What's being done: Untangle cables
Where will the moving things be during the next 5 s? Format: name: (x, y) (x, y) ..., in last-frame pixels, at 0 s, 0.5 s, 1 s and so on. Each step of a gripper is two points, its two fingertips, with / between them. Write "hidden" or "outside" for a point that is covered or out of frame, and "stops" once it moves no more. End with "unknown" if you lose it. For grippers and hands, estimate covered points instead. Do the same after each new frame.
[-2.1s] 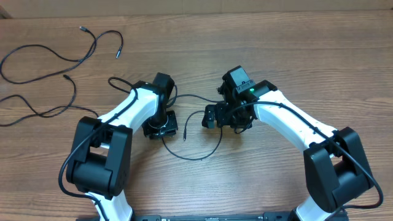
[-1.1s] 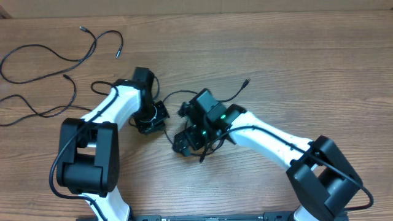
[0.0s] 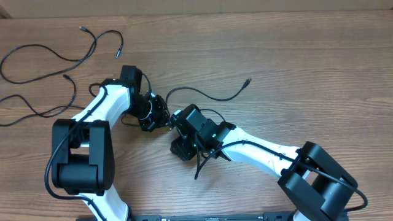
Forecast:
short black USB cable: (200, 118) (200, 119) (200, 120) (199, 120) (199, 120) (199, 120) (200, 119) (202, 118) (205, 118) (207, 118) (208, 118)
robot's left gripper: (174, 122)/(174, 122) (174, 122)/(174, 122) (154, 136)/(163, 132) (158, 133)/(168, 129) (157, 131)/(165, 127) (161, 129)/(161, 129) (170, 127)/(170, 127) (175, 129)/(175, 129) (182, 127)/(183, 127) (185, 125)/(185, 125) (184, 126)/(186, 124)
robot's right gripper: (174, 149)/(184, 141) (176, 145)/(176, 145) (184, 135)/(208, 127) (188, 136)/(213, 129) (187, 136)/(211, 130) (188, 144)/(212, 137) (172, 159)/(194, 144) (173, 156)/(195, 141) (178, 148)/(199, 138) (177, 152)/(189, 146) (181, 150)/(181, 150)

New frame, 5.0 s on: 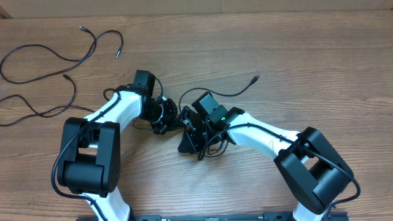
short black USB cable: (208, 118) (206, 117) (206, 117) (206, 117) (198, 121) (178, 125) (168, 137) (159, 150) (150, 162) (141, 165) (130, 164)
robot's left gripper: (185, 126)/(186, 124) (176, 133)/(185, 123) (182, 128)/(186, 123) (184, 126)/(184, 126) (171, 130)/(171, 129) (157, 123)/(157, 123) (142, 112)/(142, 112) (135, 151)/(135, 151) (136, 152)/(136, 152) (121, 148)/(121, 148) (98, 139)/(98, 138)
robot's right gripper: (181, 150)/(181, 150) (183, 144)/(183, 144) (182, 144)/(182, 144) (182, 144)/(182, 144) (190, 110)/(213, 112) (256, 72)/(280, 83) (268, 70)/(291, 83) stops

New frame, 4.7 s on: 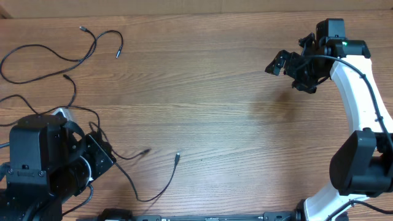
short black USB cable: (136, 166) (125, 163) (103, 166) (88, 167) (75, 167) (62, 167) (52, 169) (46, 172) stops
robot's left gripper: (109, 147)/(110, 147) (92, 128)/(92, 128) (43, 142)/(43, 142) (28, 148)/(28, 147) (6, 143)/(6, 143) outside outside outside outside outside outside

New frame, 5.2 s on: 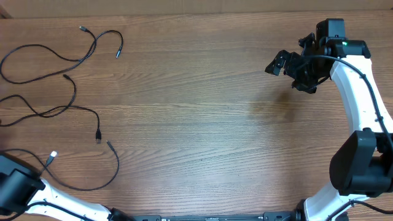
robot's left gripper: outside (6, 115)/(10, 85) (85, 114)/(106, 92) (111, 148)/(146, 151) (121, 161)/(155, 170) (129, 162)/(161, 184) (129, 137)/(161, 159) (114, 125)/(149, 135) (101, 124)/(136, 124) (98, 131)/(132, 128) (99, 131)/(132, 128)

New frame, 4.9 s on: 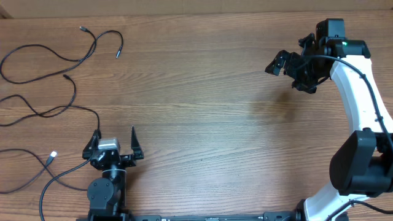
robot's right gripper: (268, 71)/(291, 83) (268, 71)/(291, 83) (268, 71)/(291, 83) (281, 65)/(309, 76) (283, 70)/(319, 66) (287, 117)/(325, 110) (282, 123)/(318, 116) (278, 126)/(310, 120) stops

